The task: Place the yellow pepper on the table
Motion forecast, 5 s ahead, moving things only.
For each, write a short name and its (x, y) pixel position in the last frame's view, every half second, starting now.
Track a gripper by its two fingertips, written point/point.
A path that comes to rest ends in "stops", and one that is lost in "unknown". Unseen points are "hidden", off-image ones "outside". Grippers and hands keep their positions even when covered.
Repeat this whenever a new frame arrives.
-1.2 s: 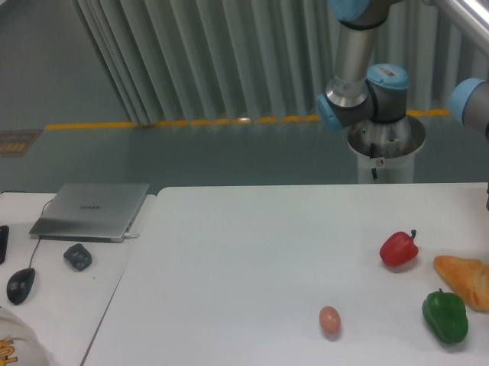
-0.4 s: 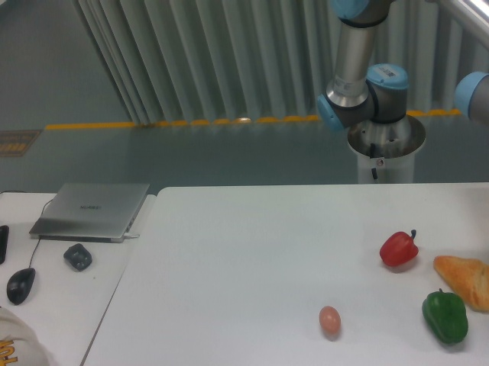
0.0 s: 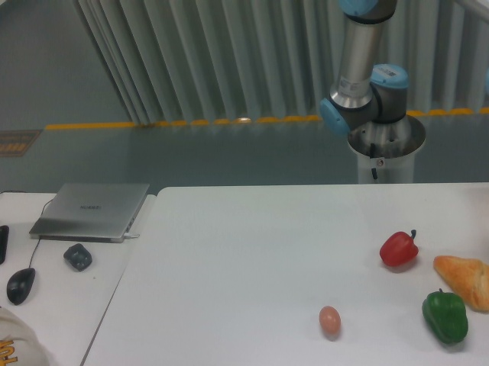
yellow bell pepper: hidden hidden hidden hidden hidden hidden hidden hidden (476, 213) (437, 221) (425, 232)
gripper: outside outside outside outside outside outside outside outside outside (428, 229)/(420, 224) (427, 245)/(416, 238)

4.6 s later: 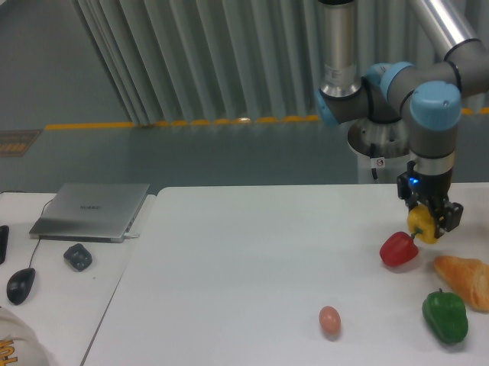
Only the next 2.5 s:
yellow bell pepper: (424, 224) (426, 234) (427, 244) (425, 249) (422, 251) (419, 252)
red bell pepper: (399, 249) (396, 249) (392, 248) (387, 248) stops
gripper: (425, 233)/(418, 228) (432, 252)/(414, 239) (452, 259)/(417, 235) outside outside outside

